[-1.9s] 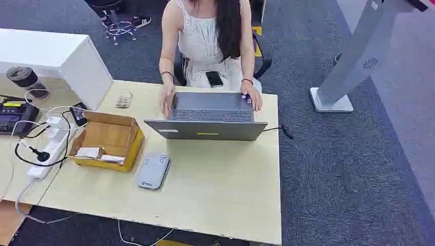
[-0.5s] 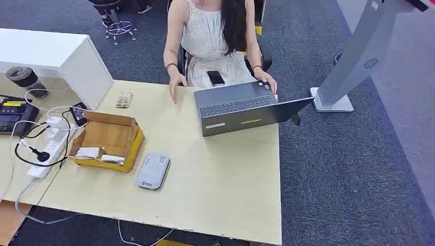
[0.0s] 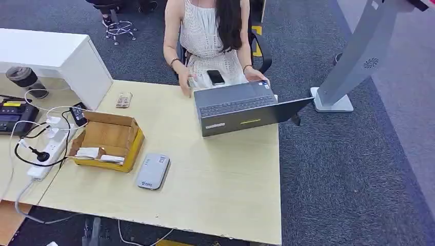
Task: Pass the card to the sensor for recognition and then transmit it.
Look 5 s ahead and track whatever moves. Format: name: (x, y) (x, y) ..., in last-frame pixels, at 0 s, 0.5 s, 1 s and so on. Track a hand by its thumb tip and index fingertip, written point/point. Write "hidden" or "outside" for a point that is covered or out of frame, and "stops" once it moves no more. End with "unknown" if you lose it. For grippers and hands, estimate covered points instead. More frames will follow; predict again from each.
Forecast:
black smartphone: (215, 77) (211, 75) (213, 75) (215, 75) (215, 75) (206, 74) (200, 75) stops
human hand on the left: (196, 79)/(190, 97) (197, 82)/(188, 99) (170, 84)/(165, 98) (143, 87)/(143, 96) (122, 89)/(125, 95) (123, 89)/(127, 96) (124, 90)/(128, 96) (126, 88)/(120, 92) (126, 88)/(122, 93) (122, 84)/(117, 88) (120, 94)/(113, 96)
human hand on the right: (259, 80)/(268, 87) (253, 77)/(262, 84) (244, 76)/(252, 83) (235, 76)/(242, 82) (225, 75)/(232, 81) (215, 73)/(220, 79) (208, 73)/(214, 79) (208, 72)/(214, 79) (208, 73)/(215, 80) stops
five-fingered robot hand: (119, 245)/(97, 217) (104, 245)/(78, 217) outside outside outside outside (80, 122)/(61, 81) (91, 123)/(75, 83) (109, 124)/(98, 84) (121, 124)/(114, 84) (122, 125)/(117, 83)

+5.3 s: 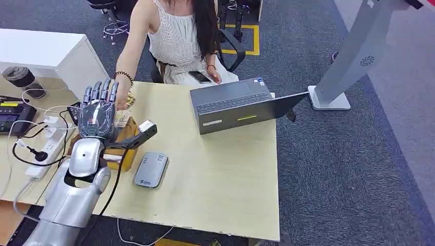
patterned card: (121, 118) hidden hidden (133, 117) hidden hidden hidden hidden (116, 90) (126, 95) (137, 100)
human hand on the left: (123, 110)/(116, 112) (125, 109)/(117, 113) (128, 108)/(119, 113) (162, 94)/(160, 99) (161, 93)/(159, 98) (193, 67)/(194, 73) (201, 67)/(203, 75) (175, 75)/(178, 84) (124, 85)/(126, 98) (148, 79)/(150, 91) (172, 73)/(175, 84)
human hand on the right: (209, 75)/(217, 83) (209, 75)/(217, 83) (209, 75)/(217, 83) (208, 73)/(217, 82) (208, 5)/(211, 0) outside outside (199, 64)/(199, 72) (195, 71)/(195, 79) (198, 71)/(198, 79) (200, 70)/(202, 78)
five-fingered robot hand: (122, 126)/(116, 82) (123, 123)/(121, 94) (125, 120)/(125, 105) (137, 124)/(136, 113) (150, 159)/(149, 145) (151, 165)/(150, 152) (141, 149)/(140, 136) (119, 105)/(118, 92) (117, 101)/(115, 86) (121, 127)/(116, 103) (125, 154)/(118, 120)

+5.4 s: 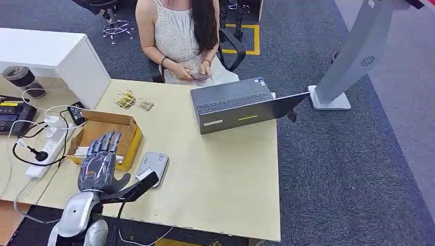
human hand on the left: (192, 69)/(194, 79) (194, 73)/(193, 82) (194, 74)/(192, 83) (194, 73)/(192, 83) (194, 73)/(192, 83) (194, 73)/(193, 84) (195, 75)/(193, 84) (195, 77)/(194, 84) (192, 76)/(191, 84) stops
human hand on the right: (203, 70)/(205, 78) (203, 73)/(206, 81) (204, 73)/(206, 82) (204, 74)/(206, 83) (205, 76)/(207, 83) (206, 78)/(208, 84) (206, 78)/(208, 85) (206, 79)/(208, 85) (200, 74)/(206, 83) stops
five-fingered robot hand: (128, 175)/(120, 133) (112, 173)/(98, 134) (100, 173)/(82, 136) (99, 172)/(82, 136) (100, 172)/(85, 135) (102, 171)/(88, 135) (103, 171)/(91, 134) (104, 171)/(94, 133) (103, 170)/(93, 132) (103, 168)/(94, 134) (100, 165)/(99, 150)

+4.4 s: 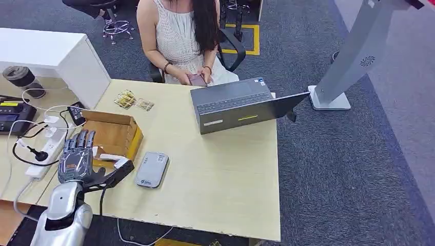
patterned card: (106, 159) (106, 160) (106, 160) (105, 153) (102, 141) (100, 129) (101, 106) (124, 96) (162, 97) stops
black smartphone: (197, 80) (197, 80) (197, 80) (198, 80) (199, 81) (200, 81) (200, 81) (200, 80) (200, 77) (195, 71) (194, 70)
human hand on the left: (192, 74)/(190, 84) (192, 74)/(190, 84) (192, 74)/(190, 84) (186, 72)/(186, 82) (176, 69)/(179, 79) (166, 66)/(172, 76) (127, 84)/(127, 96) (128, 92)/(124, 101) (160, 89)/(156, 94) (185, 65)/(181, 77) (194, 66)/(189, 79)
human hand on the right: (198, 72)/(205, 82) (199, 72)/(206, 82) (200, 72)/(206, 82) (202, 73)/(207, 83) (204, 74)/(208, 83) (206, 76)/(209, 84) (205, 77)/(209, 85) (205, 76)/(208, 84) (205, 73)/(208, 82) (200, 66)/(203, 74) (198, 64)/(201, 73)
five-fingered robot hand: (103, 169)/(93, 131) (101, 166)/(98, 147) (100, 164)/(100, 153) (98, 157)/(97, 146) (95, 145)/(95, 134) (92, 133)/(92, 121) (94, 110)/(93, 97) (105, 106)/(102, 81) (122, 117)/(117, 74) (130, 167)/(115, 126) (94, 215)/(55, 186)

